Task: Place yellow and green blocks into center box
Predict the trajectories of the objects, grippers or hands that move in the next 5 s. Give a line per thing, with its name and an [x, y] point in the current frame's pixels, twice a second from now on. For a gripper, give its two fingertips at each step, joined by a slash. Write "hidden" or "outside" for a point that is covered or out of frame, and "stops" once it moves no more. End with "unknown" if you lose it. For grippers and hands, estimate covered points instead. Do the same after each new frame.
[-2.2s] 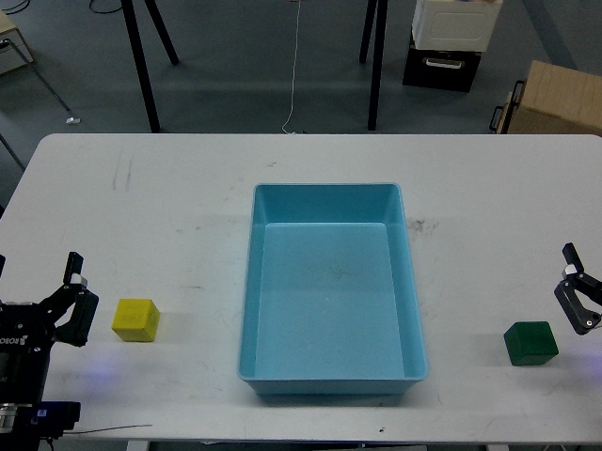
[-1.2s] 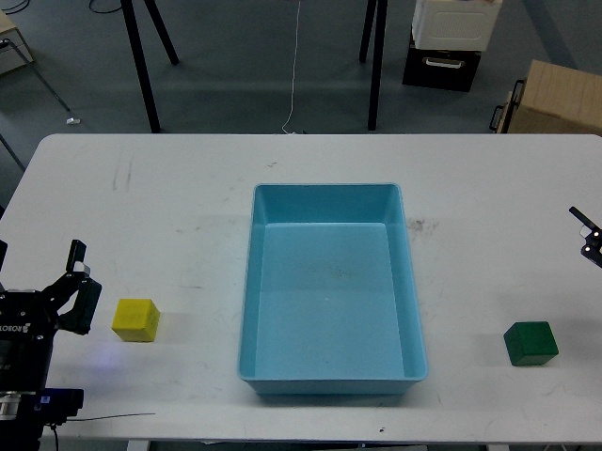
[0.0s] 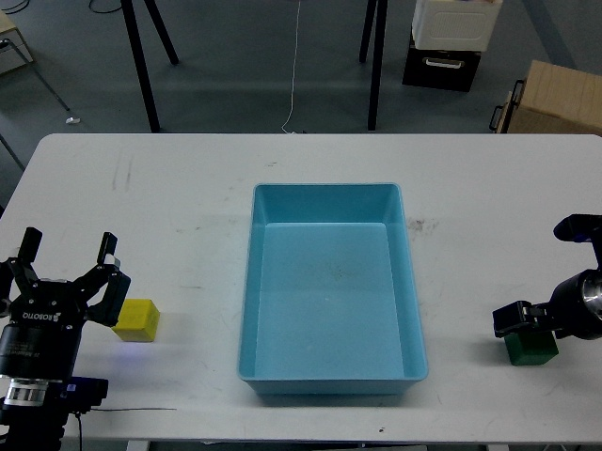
green block: [530, 344] [527, 344] [463, 303] [349, 253] [323, 290] stops
robot's left gripper: [44, 226]/[114, 233] [64, 229]/[132, 238] [66, 228]/[134, 238] [81, 222]/[148, 234] [84, 224]/[152, 237] [85, 224]/[153, 238] [87, 222]/[154, 235] [84, 221]/[152, 235] [79, 214]/[147, 227] outside outside/[30, 90]
robot's right gripper: [495, 329]/[550, 334] [499, 345]/[511, 345] [500, 309]/[500, 309] [325, 259]/[325, 259] [295, 292]/[339, 277] [290, 180]/[341, 189] outside/[441, 51] outside outside/[580, 252] outside outside

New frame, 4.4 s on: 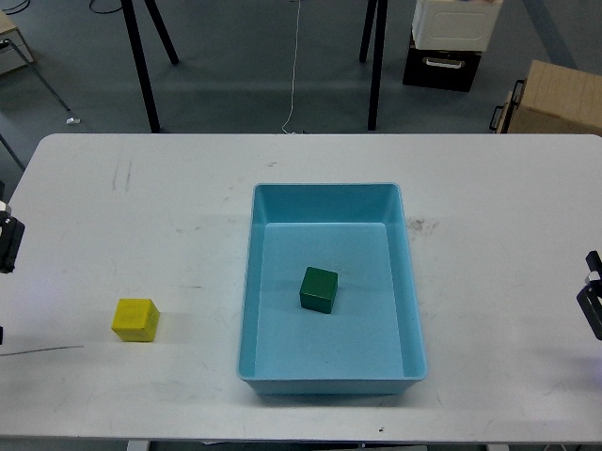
yellow block: [135, 320] [135, 320] [135, 320] [135, 320] [135, 320] [134, 320] [132, 319] [182, 284] [299, 225] [328, 267] [326, 272]
robot's left gripper: outside/[3, 181] outside/[12, 93] [152, 65]/[130, 121] [185, 199]/[132, 208] [148, 265]/[93, 260] [148, 294]/[95, 293] [146, 303]/[122, 304] [148, 253]/[148, 253] [307, 211]/[307, 211] [334, 253]/[321, 246] [347, 264]/[304, 243]
robot's right gripper: outside/[600, 251] outside outside/[595, 251] outside/[595, 254] outside/[583, 258] outside/[582, 258] outside/[582, 258] outside/[582, 257] outside/[581, 261] outside/[583, 265] outside/[586, 266]

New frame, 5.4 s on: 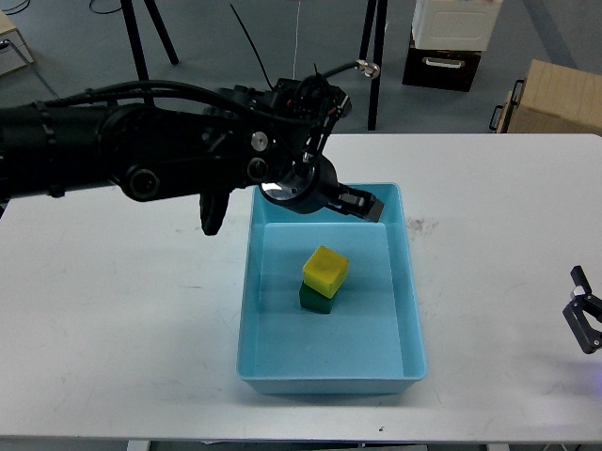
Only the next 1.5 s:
robot's left gripper: [370, 190]/[317, 176] [225, 9]/[208, 67] outside/[51, 131] outside/[46, 241]
robot's right gripper: outside/[585, 265] outside/[569, 238] outside/[549, 219] outside/[554, 252]

